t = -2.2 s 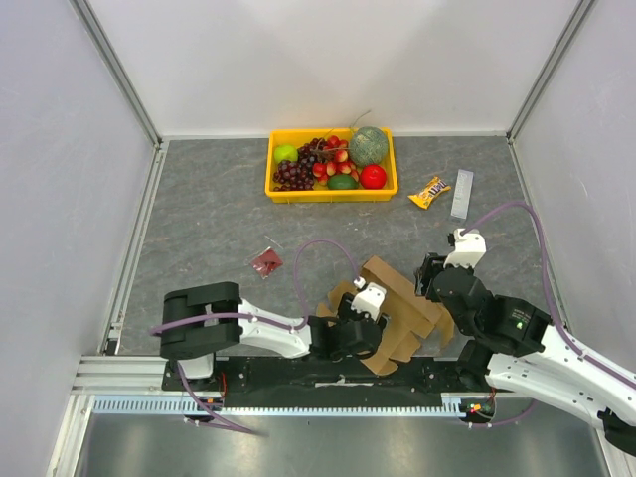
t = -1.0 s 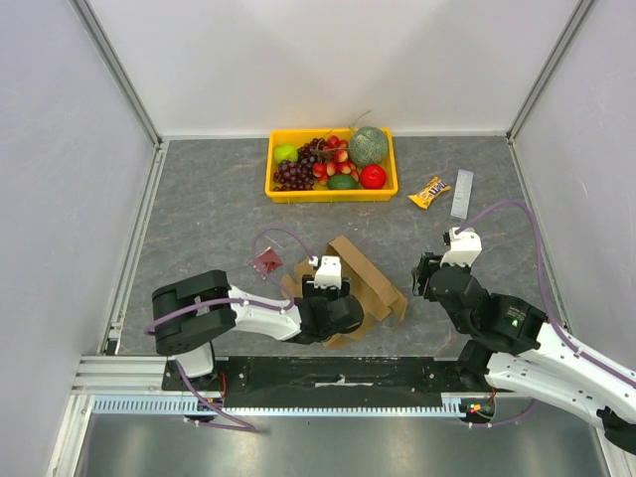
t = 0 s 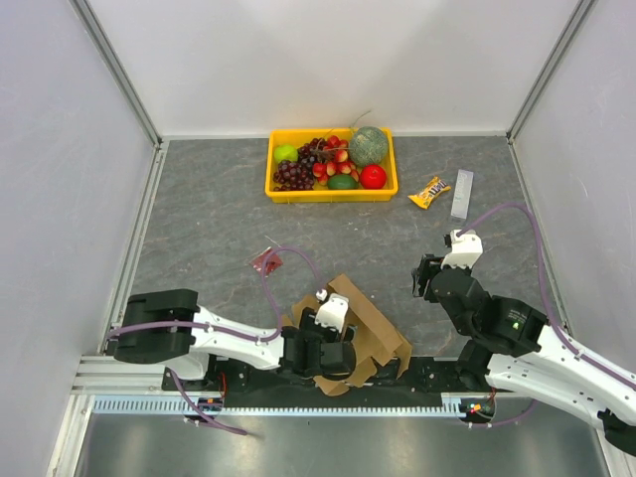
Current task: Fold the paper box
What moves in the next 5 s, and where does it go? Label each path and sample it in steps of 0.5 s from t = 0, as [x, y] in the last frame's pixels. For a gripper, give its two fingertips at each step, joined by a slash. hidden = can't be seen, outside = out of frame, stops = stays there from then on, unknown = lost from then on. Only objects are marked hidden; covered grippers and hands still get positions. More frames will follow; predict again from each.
brown cardboard box: [346, 334] [339, 309] [336, 288] [342, 288] [349, 287] [365, 281] [371, 279] [370, 275] [358, 272] [353, 287] [355, 305]
robot's left gripper: [318, 331]/[345, 342] [321, 289]/[348, 291] [309, 273]/[335, 277] [307, 301]/[307, 301] [326, 316]/[326, 316] [372, 310]/[372, 310] [375, 284]/[376, 285] [357, 271]/[357, 271] [341, 265]/[341, 265] [324, 277]/[324, 277] [329, 302]/[334, 303]

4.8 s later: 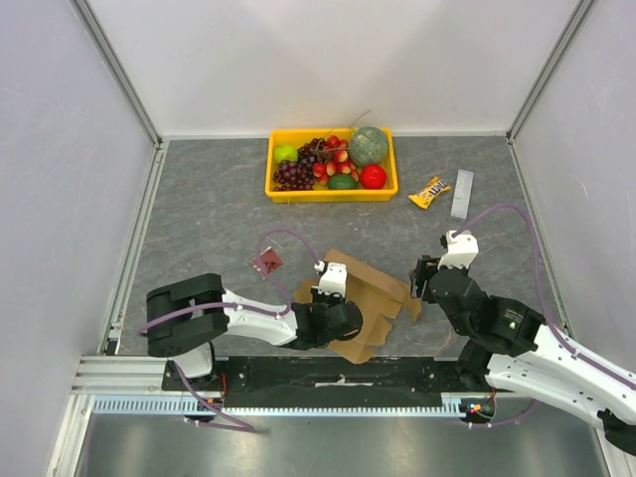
brown cardboard box: [357, 304] [351, 307] [346, 309] [344, 308] [344, 308] [341, 305] [338, 302] stops
robot's left gripper: [334, 299]/[337, 299] [335, 299]/[340, 301] [354, 282]/[354, 282] [360, 213]/[360, 213] [371, 236]/[371, 236] [359, 234]/[359, 234] [348, 240]/[348, 240] [318, 229]/[319, 229] [315, 246]/[315, 246] [318, 251]/[318, 251] [323, 258]/[323, 258]
robot's right gripper: [412, 272]/[435, 270] [409, 276]/[430, 275] [407, 283]/[427, 282] [406, 295]/[420, 294] [407, 298]/[411, 298] [404, 282]/[404, 282] [391, 261]/[392, 261] [384, 259]/[397, 253] [381, 239]/[382, 238] [378, 252]/[378, 252] [376, 258]/[376, 258]

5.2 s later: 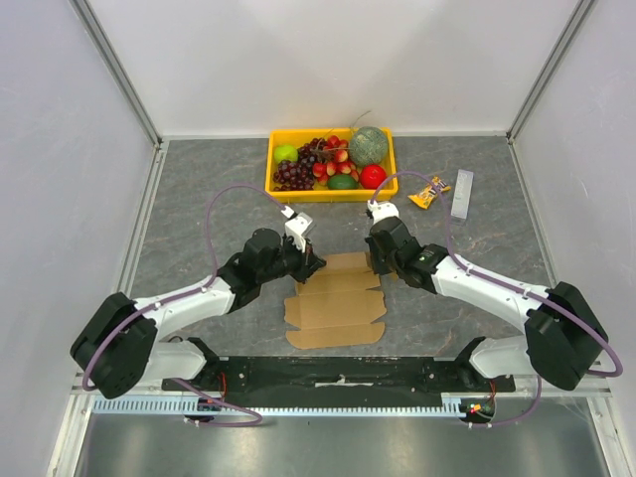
robot's right gripper: [376, 259]/[376, 259] [375, 265]/[375, 265] [363, 265]/[363, 265] [359, 268]/[359, 268] [370, 270]/[370, 270] [386, 273]/[386, 273] [378, 272]/[378, 272] [374, 274]/[374, 274] [364, 273]/[364, 273] [358, 277]/[358, 277] [365, 275]/[367, 275]

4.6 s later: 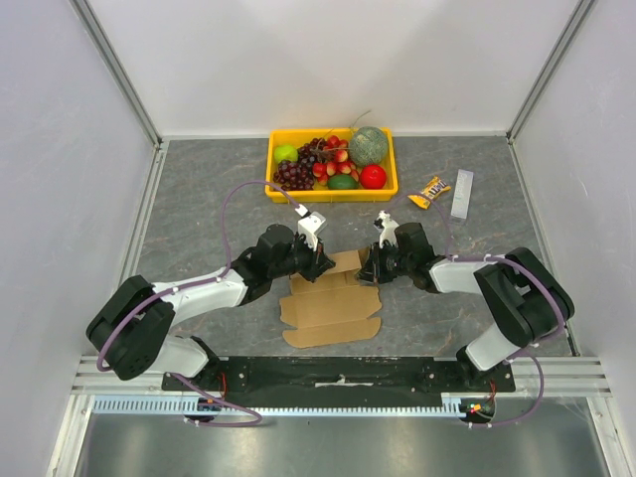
robot's right gripper: [358, 277]/[358, 277] [369, 265]/[375, 263] [376, 271]/[377, 270] [378, 296]/[378, 296] [381, 293]/[384, 292] [381, 228]/[396, 221] [384, 248]/[394, 239] [385, 256]/[392, 250] [389, 259]/[390, 259] [387, 267]/[387, 267] [384, 272]/[384, 272]

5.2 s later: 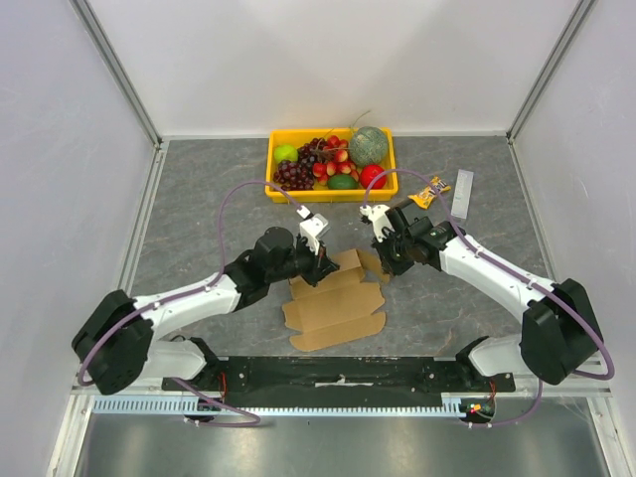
robot's left gripper: [339, 266]/[339, 266] [368, 310]/[368, 310] [371, 298]/[371, 298] [375, 294]/[375, 294] [375, 294]/[375, 294] [373, 293]/[373, 293] [370, 293]/[370, 293] [372, 288]/[372, 288] [319, 255]/[327, 258] [302, 264]/[314, 267] [289, 259]/[306, 262]
robot's right gripper: [384, 271]/[384, 271] [384, 270]/[384, 270] [384, 269]/[384, 269] [387, 267]/[387, 267] [387, 272]/[387, 272] [379, 279]/[379, 279] stops

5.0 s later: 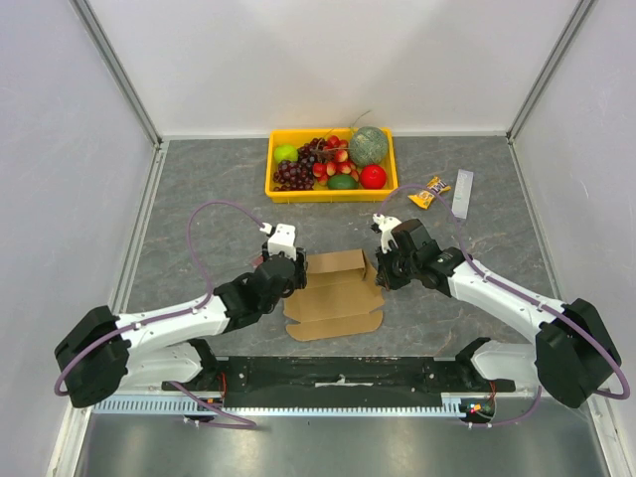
brown cardboard box: [334, 295] [333, 296] [332, 297] [335, 298] [337, 299] [337, 299] [337, 299] [337, 299] [338, 300] [341, 300] [347, 298]
robot's left gripper: [289, 259]/[306, 262] [287, 259]/[306, 262] [290, 261]/[309, 264] [291, 264]/[309, 268] [292, 265]/[309, 269] [292, 265]/[309, 269] [292, 265]/[309, 269] [292, 265]/[310, 269] [293, 264]/[311, 269] [293, 266]/[312, 271] [298, 268]/[316, 274]
robot's right gripper: [378, 281]/[378, 281] [375, 283]/[375, 283] [368, 287]/[369, 286] [354, 286]/[365, 280] [366, 267]/[386, 259] [382, 279]/[404, 273] [368, 286]/[385, 276] [356, 279]/[371, 267] [352, 275]/[365, 263] [354, 273]/[363, 264] [356, 265]/[365, 258]

